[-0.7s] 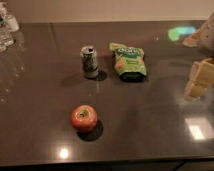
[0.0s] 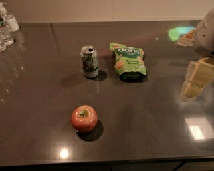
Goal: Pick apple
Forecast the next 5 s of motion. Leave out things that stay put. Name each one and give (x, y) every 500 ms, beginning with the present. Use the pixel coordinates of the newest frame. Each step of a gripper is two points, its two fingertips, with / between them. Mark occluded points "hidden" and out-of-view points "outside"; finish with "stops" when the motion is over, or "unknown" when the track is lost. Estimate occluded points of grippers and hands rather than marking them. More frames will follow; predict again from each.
red apple: (84, 119) (84, 119) (84, 119) (84, 119) (84, 119) (84, 119) (84, 119) (84, 119) (84, 119) (84, 118) (84, 115)
robot gripper: (178, 43)/(185, 100) (158, 49)/(168, 105) (139, 55)/(151, 111) (125, 61)/(137, 115) (113, 68)/(124, 121) (101, 75)/(113, 130) (89, 84)/(102, 143) (80, 89)/(95, 149) (76, 99)/(86, 144) (75, 106)/(81, 135) (75, 103)/(80, 131)

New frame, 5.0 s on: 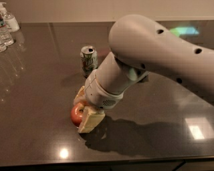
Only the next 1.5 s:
red apple: (84, 115) (88, 105) (91, 83) (93, 65)
robot gripper: (75, 103)/(80, 131) (79, 93)/(84, 120) (82, 71)/(87, 99) (84, 53)/(89, 80)

